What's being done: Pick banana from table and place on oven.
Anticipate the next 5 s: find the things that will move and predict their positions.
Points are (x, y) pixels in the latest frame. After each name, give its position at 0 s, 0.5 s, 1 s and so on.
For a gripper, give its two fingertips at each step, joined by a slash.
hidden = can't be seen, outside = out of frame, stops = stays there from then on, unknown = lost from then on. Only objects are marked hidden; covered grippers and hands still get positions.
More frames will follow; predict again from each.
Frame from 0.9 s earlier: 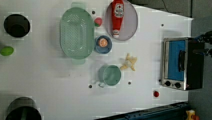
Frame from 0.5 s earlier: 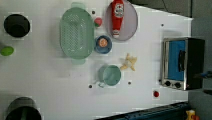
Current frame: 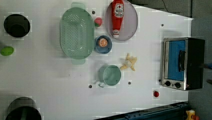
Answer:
peeled toy banana: (129, 63) (129, 63) (129, 63) (129, 63) (128, 67) (132, 65) (159, 60) (204, 59) (205, 62) (202, 71) (198, 63)
black robot gripper: (199, 66)/(207, 82) (158, 63)/(166, 75) (137, 60)/(145, 71) (130, 59)/(138, 69) (126, 64)/(132, 69) (130, 62)/(135, 65) (156, 56)/(162, 61) (205, 53)/(208, 60) (205, 58)/(210, 63) (202, 67)/(207, 72) (204, 60)/(211, 74)

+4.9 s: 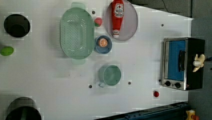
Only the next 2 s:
black robot gripper: (203, 61)/(211, 75) (205, 57)/(211, 71) (206, 53)/(211, 68) (207, 53)/(211, 69) (195, 60)/(203, 77)

